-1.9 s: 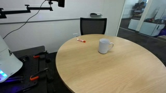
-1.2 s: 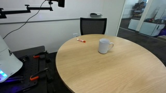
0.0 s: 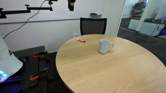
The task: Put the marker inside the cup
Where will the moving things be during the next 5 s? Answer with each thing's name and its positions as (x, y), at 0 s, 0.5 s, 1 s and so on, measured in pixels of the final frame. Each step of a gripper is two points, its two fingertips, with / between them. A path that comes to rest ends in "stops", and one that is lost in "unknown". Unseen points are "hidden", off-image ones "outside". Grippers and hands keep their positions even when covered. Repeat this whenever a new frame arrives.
gripper: (72, 11)/(70, 9) (76, 16)/(75, 14) (75, 20)/(74, 18) (75, 23)/(74, 20) (76, 23)/(75, 20) (79, 25)/(79, 22) (77, 30)/(79, 27) (80, 35)/(82, 30) (80, 37)/(82, 33) (81, 38)/(83, 34) (80, 39)/(83, 35)

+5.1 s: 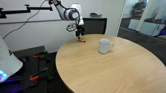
red and white marker: (81, 41) (81, 41) (81, 41) (82, 40) (82, 40) (84, 38) (86, 35) (87, 32) (89, 29) (92, 23) (93, 23)
gripper: (79, 39)/(83, 35) (80, 40)/(83, 37) (81, 42)/(85, 38) (83, 42)/(85, 40) (84, 41)/(84, 40) (86, 39)/(87, 39) (87, 36)/(88, 35) (89, 33)/(90, 32) (90, 29)/(91, 29) (94, 22)/(95, 22) (94, 22)/(95, 22)

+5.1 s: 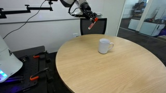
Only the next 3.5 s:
red and white marker: (93, 24) (100, 25) (106, 26) (106, 31) (106, 36) (106, 41) (105, 44) (104, 46)
gripper: (94, 22)/(96, 22) (103, 23)/(105, 23) (107, 24)/(109, 24) (107, 29)/(108, 28) (108, 34)/(110, 34) (108, 38)/(110, 37) (106, 35)/(111, 34) (105, 26)/(110, 23)

